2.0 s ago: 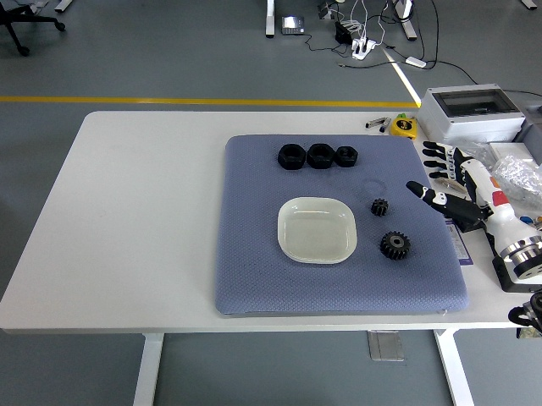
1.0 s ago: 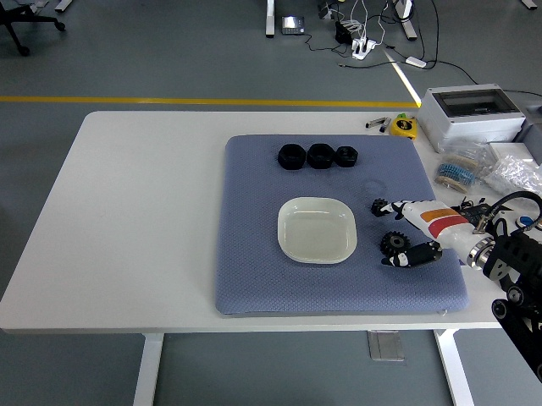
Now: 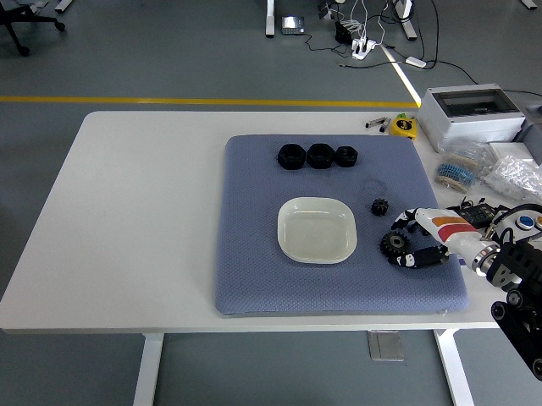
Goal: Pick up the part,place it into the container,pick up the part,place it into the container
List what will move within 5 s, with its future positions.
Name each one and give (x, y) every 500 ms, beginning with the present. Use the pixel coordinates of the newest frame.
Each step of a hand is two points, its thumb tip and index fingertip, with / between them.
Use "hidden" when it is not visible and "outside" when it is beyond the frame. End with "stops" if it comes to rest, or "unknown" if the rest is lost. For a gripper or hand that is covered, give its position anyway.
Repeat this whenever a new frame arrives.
large black gear: (395, 245) (389, 243) (378, 229) (345, 220) (313, 231) (316, 230) (305, 238) stops
white and black robot hand: (389, 260)/(392, 228) (384, 256)/(389, 230) (374, 243)/(378, 214) (343, 235)/(343, 206) (313, 246)/(310, 217) (318, 243)/(312, 209) (322, 239)/(308, 188) (356, 219)/(351, 174) (374, 216)/(378, 180) (371, 221)/(377, 190) (372, 223)/(381, 198)

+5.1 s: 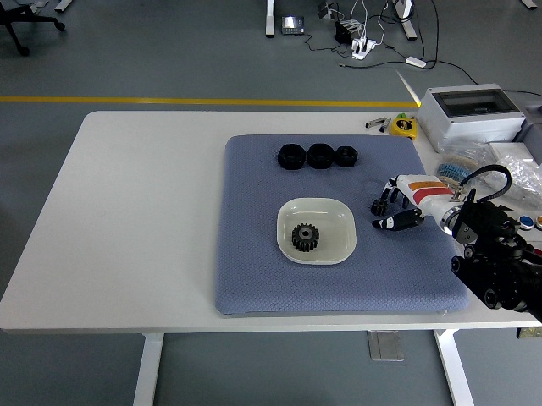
small black gear: (379, 207) (379, 207) (379, 207) (379, 207) (379, 209) (377, 212) (378, 213) (380, 209) (377, 196) (350, 193) (312, 212)
white and black robot hand: (373, 223)/(382, 200) (377, 216)/(384, 197) (378, 216)/(385, 200) (376, 216)/(382, 200) (374, 217)/(381, 201) (373, 219)/(381, 205) (373, 220)/(383, 207) (375, 217)/(385, 203) (373, 204)/(383, 189) (348, 201)/(353, 184) (311, 223)/(313, 204)

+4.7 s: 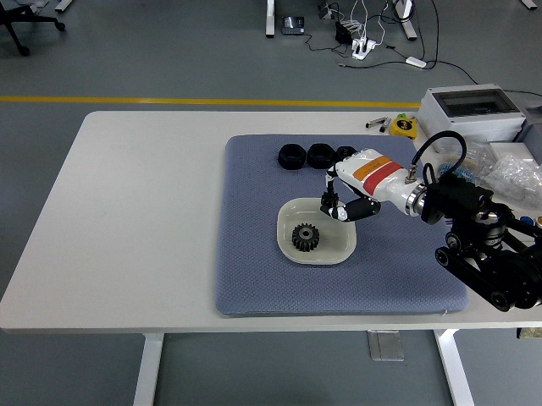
small black gear: (329, 201) (302, 220) (298, 228) (310, 231) (309, 228) stops
white and black robot hand: (327, 210)/(329, 192) (301, 232)/(302, 211) (297, 239)/(298, 219) (312, 243)/(309, 222) (310, 239)/(307, 218) (308, 240)/(302, 221) (318, 239)/(311, 214) (318, 210)/(313, 177) (327, 132)/(326, 94) (420, 50)/(405, 25) (498, 48)/(474, 31)

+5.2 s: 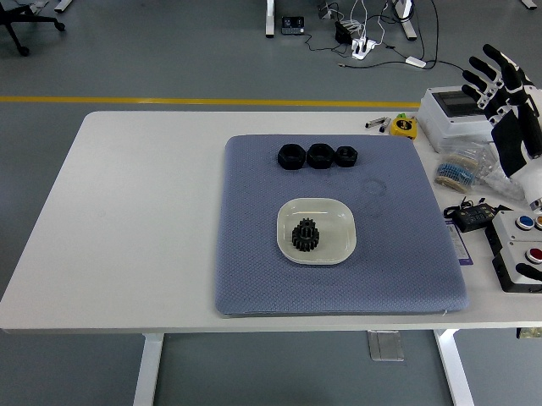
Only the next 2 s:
white and black robot hand: (506, 66)/(484, 47) (522, 74)/(496, 52) (540, 65)/(514, 42) (540, 62)/(528, 37) (540, 58)/(536, 32)

